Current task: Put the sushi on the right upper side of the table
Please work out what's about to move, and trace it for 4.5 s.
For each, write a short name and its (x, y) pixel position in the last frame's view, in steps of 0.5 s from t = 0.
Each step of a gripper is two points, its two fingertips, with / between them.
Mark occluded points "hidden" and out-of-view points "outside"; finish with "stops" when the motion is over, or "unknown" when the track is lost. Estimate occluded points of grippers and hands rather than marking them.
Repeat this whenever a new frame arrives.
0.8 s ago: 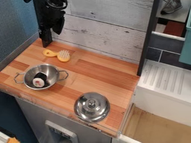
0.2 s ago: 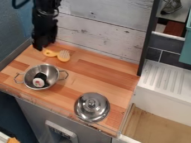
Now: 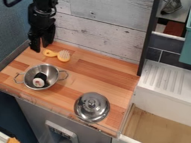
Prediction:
sushi roll: (40, 80) (40, 80) (40, 80) (40, 80) (39, 81) (39, 76) (59, 58) (93, 60) (106, 67) (108, 69)
black robot gripper: (37, 52)/(46, 47) (33, 67)/(44, 58) (33, 80)/(45, 68) (36, 84)/(47, 74) (36, 86)/(45, 78) (36, 80)/(43, 74) (56, 62)/(62, 56) (90, 64)/(97, 59) (103, 72)/(110, 67) (103, 75)/(115, 69)

